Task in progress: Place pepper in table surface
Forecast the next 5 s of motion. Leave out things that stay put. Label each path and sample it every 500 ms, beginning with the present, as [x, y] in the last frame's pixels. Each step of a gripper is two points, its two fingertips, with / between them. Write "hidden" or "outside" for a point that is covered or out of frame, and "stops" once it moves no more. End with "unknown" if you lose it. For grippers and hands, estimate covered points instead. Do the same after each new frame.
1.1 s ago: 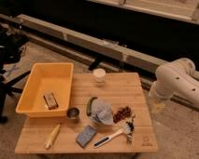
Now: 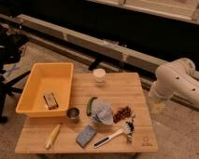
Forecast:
robot's right gripper: [151, 112]/[146, 94] [151, 112]/[146, 94] [151, 112]/[146, 94] [150, 113]/[143, 95] [132, 114]/[121, 97] [117, 115]/[102, 100] [117, 115]/[102, 100] [112, 110]/[96, 97] [101, 98]/[85, 90] [94, 98]/[77, 92] [89, 101]/[73, 96]

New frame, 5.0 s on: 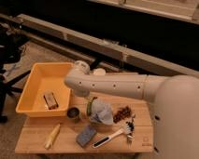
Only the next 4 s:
green pepper: [90, 106] [90, 106] [90, 106] [91, 106] [92, 106] [93, 101] [92, 95] [91, 92] [90, 89]
robot's right gripper: [89, 101]/[73, 96] [92, 105]/[77, 100] [91, 108]/[77, 103] [93, 108]/[79, 103] [91, 107]/[85, 105] [90, 102]/[88, 101] [91, 95]/[89, 93] [94, 94]/[83, 88] [96, 93]/[78, 84]

